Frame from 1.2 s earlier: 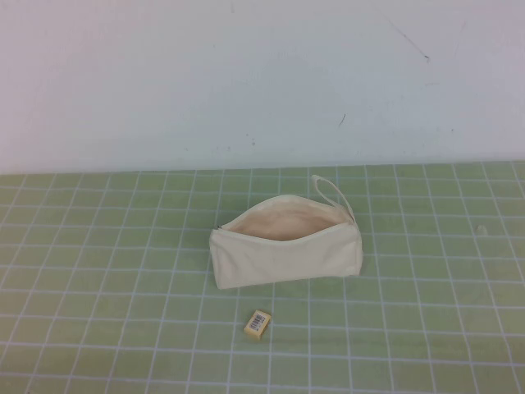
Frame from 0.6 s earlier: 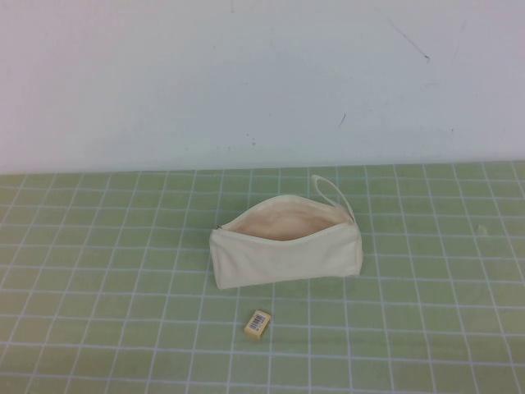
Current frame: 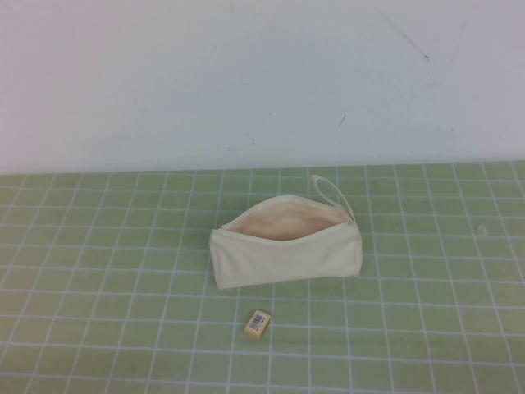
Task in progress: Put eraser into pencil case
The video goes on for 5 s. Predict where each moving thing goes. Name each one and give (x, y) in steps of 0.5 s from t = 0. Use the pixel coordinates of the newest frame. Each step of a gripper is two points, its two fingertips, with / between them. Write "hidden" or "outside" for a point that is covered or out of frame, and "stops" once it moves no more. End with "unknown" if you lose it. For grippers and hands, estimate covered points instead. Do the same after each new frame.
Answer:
robot's right gripper: outside outside outside outside outside (352, 296)/(352, 296) (257, 328)/(276, 298) (246, 333)/(266, 304) (250, 333)/(263, 314) (238, 278)/(253, 259) (263, 203)/(279, 187)

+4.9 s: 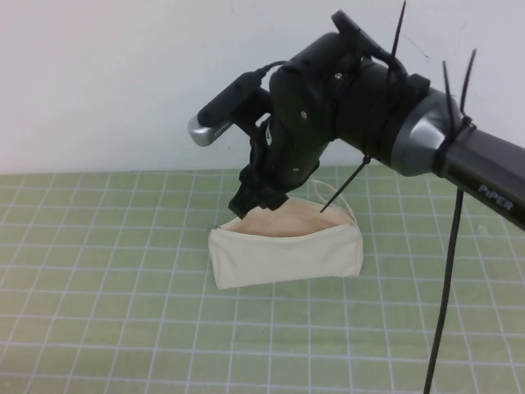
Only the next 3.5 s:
robot's right gripper: (261, 200)/(278, 183) (283, 207)/(304, 190) (297, 161)/(297, 161) (434, 220)/(434, 220) outside outside outside outside

